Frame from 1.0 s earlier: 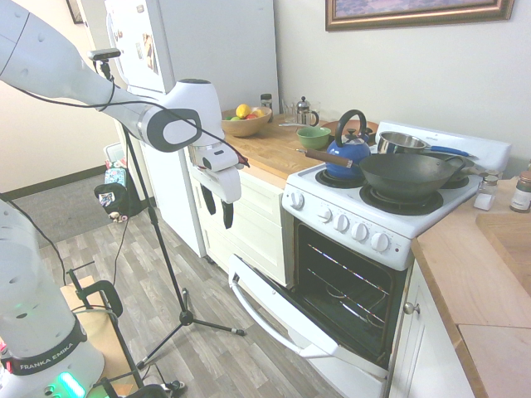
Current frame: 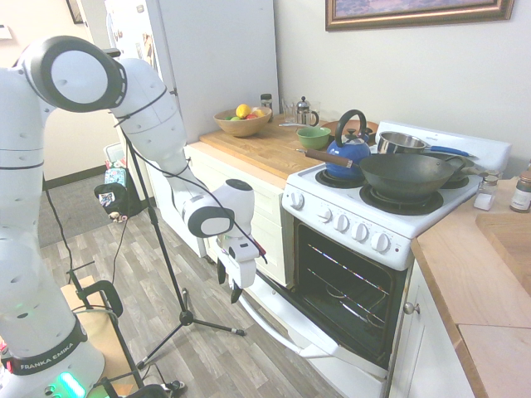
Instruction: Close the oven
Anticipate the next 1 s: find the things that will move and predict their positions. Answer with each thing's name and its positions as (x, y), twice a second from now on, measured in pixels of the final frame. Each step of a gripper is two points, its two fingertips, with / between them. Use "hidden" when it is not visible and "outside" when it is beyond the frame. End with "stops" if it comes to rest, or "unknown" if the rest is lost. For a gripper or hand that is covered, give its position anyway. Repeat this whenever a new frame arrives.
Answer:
gripper: (234, 301)/(223, 283) (249, 313)/(237, 296) (263, 311)/(249, 296)

